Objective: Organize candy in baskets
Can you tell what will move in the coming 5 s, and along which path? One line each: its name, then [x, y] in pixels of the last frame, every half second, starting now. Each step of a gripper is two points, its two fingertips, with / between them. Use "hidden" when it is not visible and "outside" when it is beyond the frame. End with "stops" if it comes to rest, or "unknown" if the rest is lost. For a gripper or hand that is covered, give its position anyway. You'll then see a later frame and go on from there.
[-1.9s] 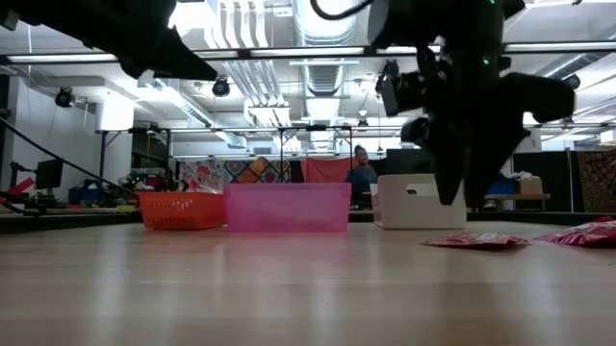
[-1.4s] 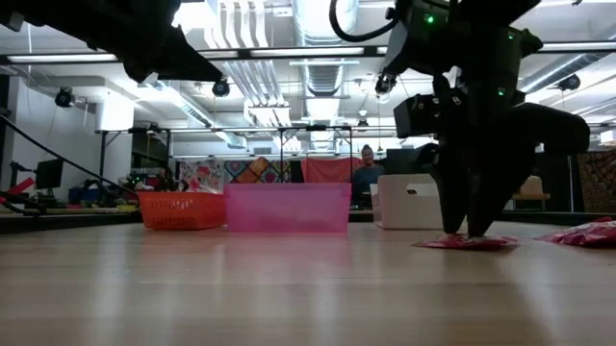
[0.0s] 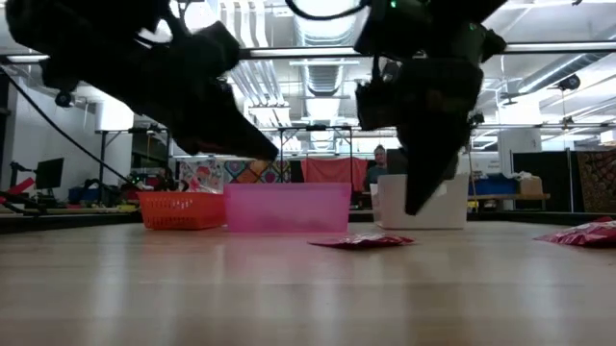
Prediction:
red candy packet: [362, 241] [365, 241] [370, 237] [369, 230] [365, 232] [360, 230] [370, 189] [372, 128] [320, 78] [273, 40] [257, 44]
robot's left gripper: [271, 151]/[271, 151] [318, 216]/[318, 216] [315, 243]/[315, 243] [314, 245]/[314, 245] [314, 244]/[314, 244] [315, 243]/[315, 243] [307, 227]/[307, 227] [279, 169]/[279, 169] [248, 77]/[248, 77] [221, 38]/[220, 30] [233, 60]/[238, 47]
robot's right gripper: [407, 210]/[408, 212] [404, 222]/[410, 232] [366, 218]/[380, 235] [359, 211]/[369, 227] [349, 220]/[355, 229] [345, 245]/[348, 249] [358, 224]/[358, 225] [368, 129]/[368, 130] [332, 77]/[332, 78] [282, 41]/[282, 41] [263, 42]/[263, 43]

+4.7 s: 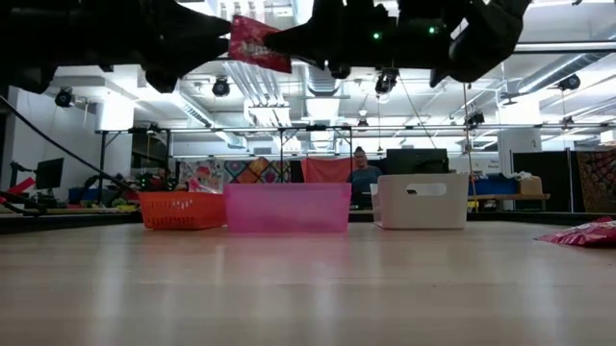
red candy packet: [260, 44] [255, 44] [254, 48] [219, 111] [201, 154] [187, 182] [181, 189] [184, 196] stops
robot's left gripper: [230, 42]/[229, 29] [245, 48]/[248, 36] [258, 49]/[258, 49] [223, 109]/[223, 109] [193, 169]/[193, 169] [187, 183]/[192, 180] [182, 171]/[189, 167] [192, 145]/[198, 140] [225, 95]/[227, 86] [224, 92]/[227, 84] [223, 98]/[225, 90]
robot's right gripper: [268, 42]/[269, 42] [262, 42]/[263, 42] [262, 50]/[265, 52] [291, 81]/[298, 85] [292, 88]/[298, 91] [294, 94]/[300, 97] [299, 104]/[305, 107] [312, 105]/[317, 111] [443, 142]/[446, 148] [611, 186]/[614, 183] [604, 247]/outside

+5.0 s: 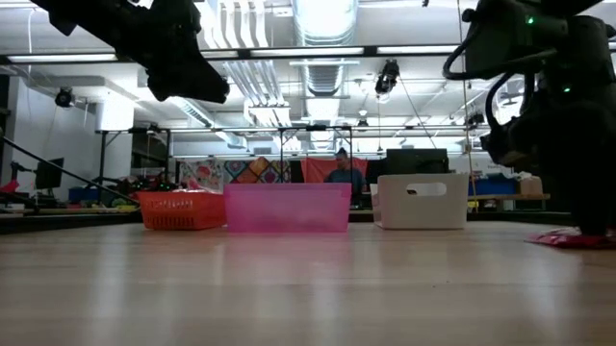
red candy packet: [578, 237] [546, 235] [489, 212] [366, 116] [291, 102] [247, 144] [204, 186] [195, 194] stops
robot's left gripper: [223, 98]/[225, 90] [222, 102]/[225, 93] [224, 100]/[227, 90] [225, 95]/[227, 86] [201, 45]/[201, 33] [178, 32]/[177, 19] [174, 46]/[173, 34] [158, 66]/[152, 52] [139, 73]/[122, 59] [145, 85]/[127, 72] [158, 106]/[148, 95]
robot's right gripper: [604, 247]/outside [554, 244]/[561, 243] [526, 237]/[527, 237] [384, 116]/[384, 117] [266, 101]/[267, 101] [215, 153]/[215, 152] [205, 166]/[212, 166] [191, 120]/[195, 123] [289, 112]/[288, 113] [390, 96]/[387, 98] [455, 90]/[451, 92]

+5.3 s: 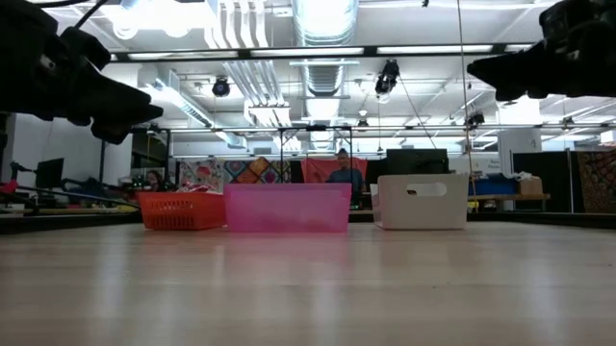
robot's left gripper: [159, 114]/[149, 104] [160, 123]/[151, 114] [160, 128]/[151, 119] stops
robot's right gripper: [466, 83]/[461, 85] [477, 120]/[472, 125] [477, 122]/[473, 127] [480, 102]/[476, 108] [497, 88]/[489, 90] stops

